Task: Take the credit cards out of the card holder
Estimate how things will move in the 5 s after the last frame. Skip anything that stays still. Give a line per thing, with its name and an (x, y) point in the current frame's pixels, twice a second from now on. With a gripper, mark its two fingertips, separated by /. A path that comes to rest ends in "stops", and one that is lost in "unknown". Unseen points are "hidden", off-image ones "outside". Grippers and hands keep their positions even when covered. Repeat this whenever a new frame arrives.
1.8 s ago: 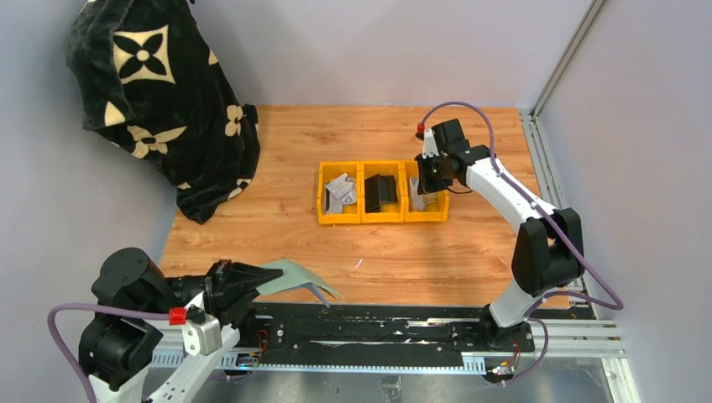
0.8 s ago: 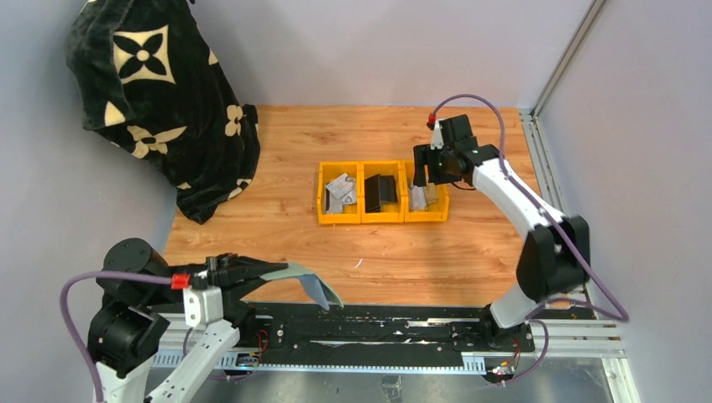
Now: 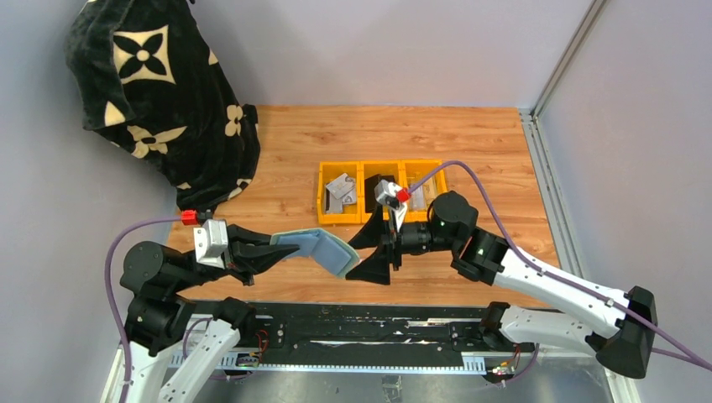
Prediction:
light blue-green card holder: (316, 248) (317, 247) (319, 246) (316, 244) (294, 249) (286, 270) (293, 273) (295, 273) (296, 274) (298, 267) (301, 264)
robot's left gripper: (299, 242)/(299, 242) (302, 242)/(302, 242) (303, 244)/(303, 244) (303, 246)/(303, 246) (293, 216)/(307, 257) (296, 225)/(306, 253) (304, 252)/(306, 263) (305, 260)/(305, 260) (305, 260)/(305, 260) (304, 251)/(304, 251) (305, 249)/(305, 249)
robot's right gripper: (346, 275)/(345, 248) (342, 265)/(342, 260) (348, 260)/(348, 257) (339, 254)/(339, 254) (316, 245)/(317, 245) (321, 265)/(322, 265) (330, 277)/(331, 277) (325, 290)/(327, 277) (325, 298)/(329, 262) (312, 282)/(326, 243) (321, 248)/(321, 248)

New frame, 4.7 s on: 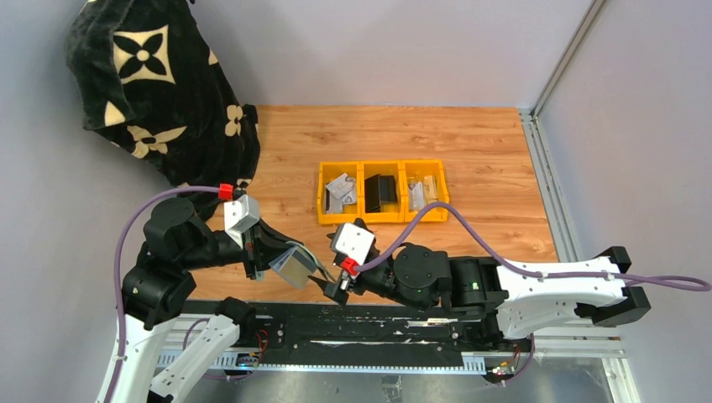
light blue-green card holder: (297, 263) (304, 265) (305, 259) (307, 254) (314, 256) (325, 240) (324, 241) (323, 248) (323, 253) stops
gold card with black stripe: (296, 269) (307, 274) (308, 267) (310, 261) (314, 263) (320, 245) (319, 245) (318, 252) (317, 257) stops
robot's left gripper: (304, 249)/(304, 249) (303, 241)/(306, 260) (302, 240)/(305, 284) (307, 247)/(308, 282) (310, 268)/(310, 271) (315, 248)/(315, 249) (312, 249)/(312, 249) (313, 254)/(313, 255) (311, 259)/(311, 260) (314, 261)/(315, 263) (316, 263)/(316, 263)
robot's right gripper: (309, 273)/(326, 236) (325, 248)/(325, 247) (335, 243)/(336, 243) (330, 245)/(330, 245) (337, 249)/(338, 249) (357, 209)/(368, 198) (346, 225)/(351, 216) (329, 243)/(333, 237) (324, 248)/(324, 248) (334, 252)/(334, 252) (339, 250)/(339, 247)

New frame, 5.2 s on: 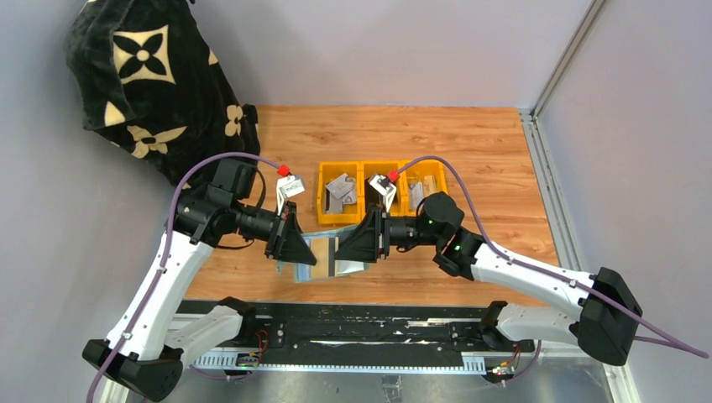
light blue-green card holder: (325, 254) (326, 258) (329, 258) (328, 259) (327, 260) (329, 258) (330, 257) (329, 253) (317, 239) (295, 231) (291, 231)
gold card with black stripe: (323, 257) (320, 262) (326, 262) (325, 263) (324, 263) (329, 261) (335, 259) (342, 251) (387, 214) (424, 174) (428, 184)
robot's left gripper: (317, 260)/(317, 261) (315, 263)/(315, 264) (318, 264)/(317, 265) (318, 263)/(318, 264) (316, 264)/(316, 268) (316, 266)/(316, 267) (317, 265)/(317, 266) (318, 260)/(318, 260) (309, 245)/(309, 245) (287, 229)/(287, 229) (285, 220)/(286, 236)
robot's right gripper: (334, 254)/(335, 249) (331, 255)/(331, 255) (340, 253)/(340, 253) (339, 258)/(338, 253) (332, 257)/(332, 257) (339, 255)/(339, 255) (344, 254)/(344, 253) (345, 254)/(345, 254) (400, 206)/(400, 206) (428, 171)/(428, 171) (431, 184)/(431, 184)

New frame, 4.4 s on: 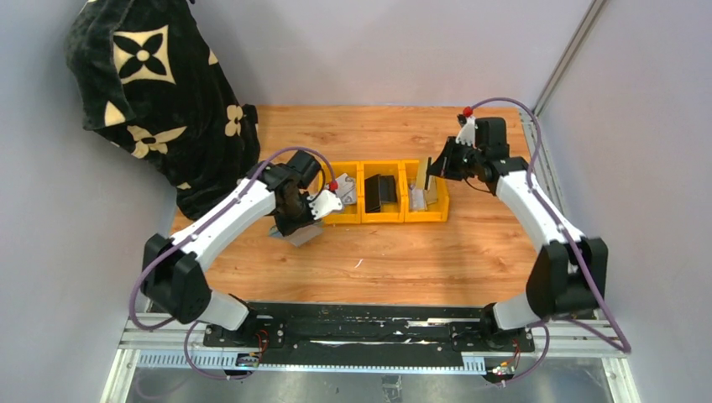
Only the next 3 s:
gold card with black stripe: (424, 173) (427, 182) (431, 191) stops
robot's left gripper: (290, 232)/(290, 232) (284, 224)/(284, 232) (294, 196)/(305, 228) (247, 182)/(274, 202) (249, 198)/(277, 204) (252, 197)/(281, 202) (247, 192)/(276, 195)
robot's right gripper: (429, 171)/(429, 171) (431, 184)/(431, 184) (428, 175)/(441, 174) (443, 194)/(471, 194) (493, 216)/(523, 225) (481, 214)/(510, 220) (472, 204)/(502, 207)

